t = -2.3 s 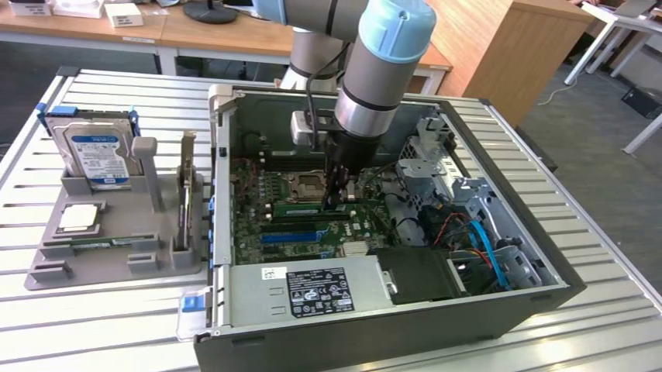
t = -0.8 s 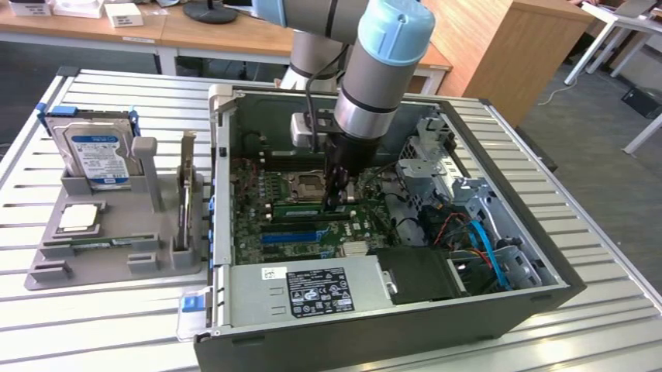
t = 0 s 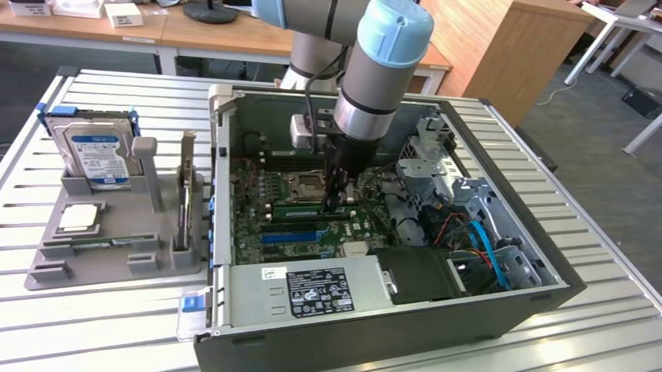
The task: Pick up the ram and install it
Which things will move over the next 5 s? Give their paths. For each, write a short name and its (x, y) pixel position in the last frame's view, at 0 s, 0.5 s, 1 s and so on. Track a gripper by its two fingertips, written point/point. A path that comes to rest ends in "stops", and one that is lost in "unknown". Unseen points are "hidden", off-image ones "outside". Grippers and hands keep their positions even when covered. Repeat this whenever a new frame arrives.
black robot gripper: (328, 212)/(328, 207) (329, 212)/(328, 205) (330, 211)/(329, 202) (331, 211)/(330, 200) (332, 208)/(331, 196) (334, 203)/(332, 190) (334, 201)/(332, 189) (335, 200)/(333, 188) stops

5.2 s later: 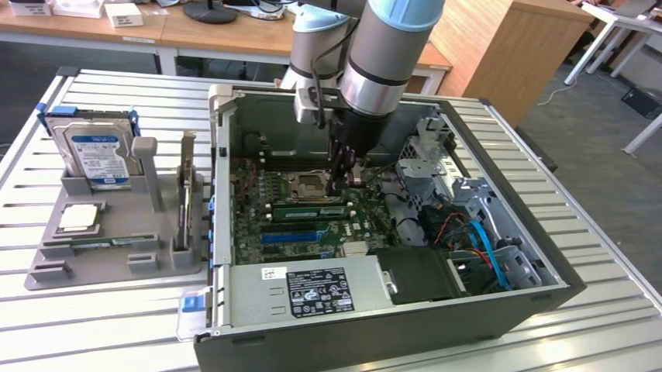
black robot gripper: (334, 195)/(333, 190) (337, 195)/(336, 190) (341, 195)/(340, 190) (347, 195)/(346, 190) (351, 194)/(350, 189) (354, 194)/(353, 189) (356, 194)/(355, 189) (355, 196)/(354, 191) (353, 199)/(353, 194) stops

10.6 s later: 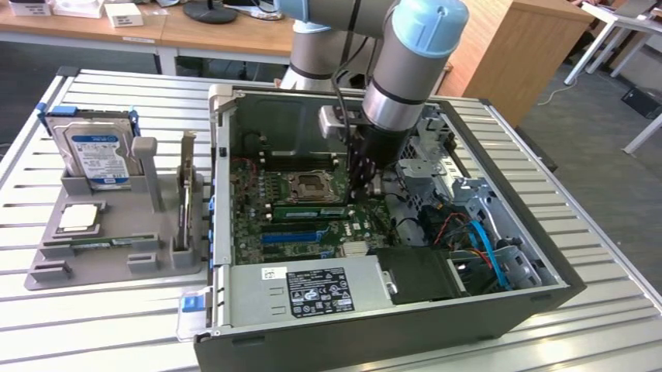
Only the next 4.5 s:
black robot gripper: (351, 204)/(351, 198) (353, 199)/(352, 194) (353, 195)/(352, 190) (344, 196)/(343, 191) (334, 196)/(334, 191) (325, 196)/(325, 191) (315, 197)/(315, 192) (305, 197)/(305, 192) stops

